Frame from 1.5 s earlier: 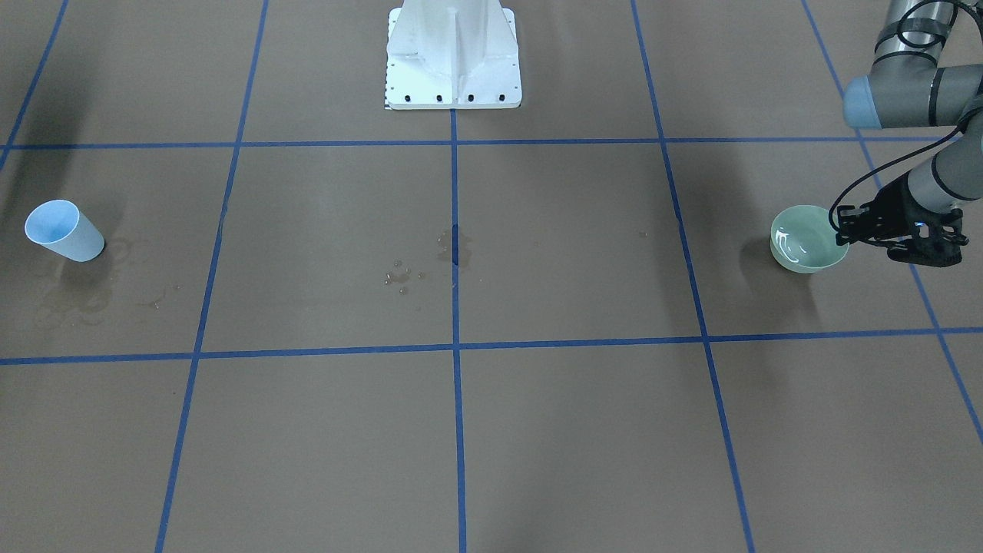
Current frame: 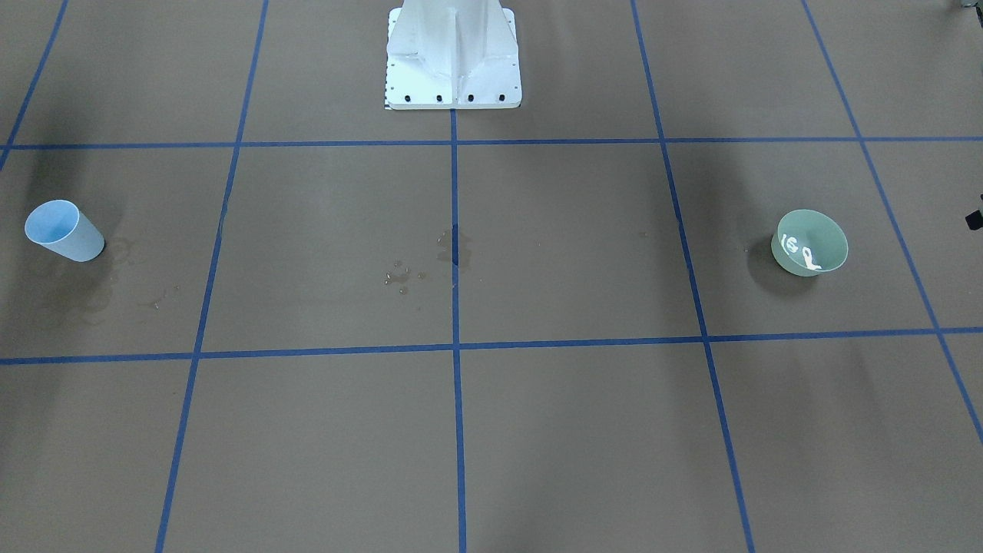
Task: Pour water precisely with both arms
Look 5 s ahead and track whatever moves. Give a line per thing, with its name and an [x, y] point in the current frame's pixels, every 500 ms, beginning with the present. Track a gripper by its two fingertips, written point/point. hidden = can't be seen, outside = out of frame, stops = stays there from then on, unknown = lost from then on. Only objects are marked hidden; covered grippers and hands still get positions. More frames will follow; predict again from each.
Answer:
robot's left gripper: outside/[962, 226] outside/[981, 220] outside outside/[977, 179] outside outside outside outside/[981, 157] outside/[977, 150] outside outside

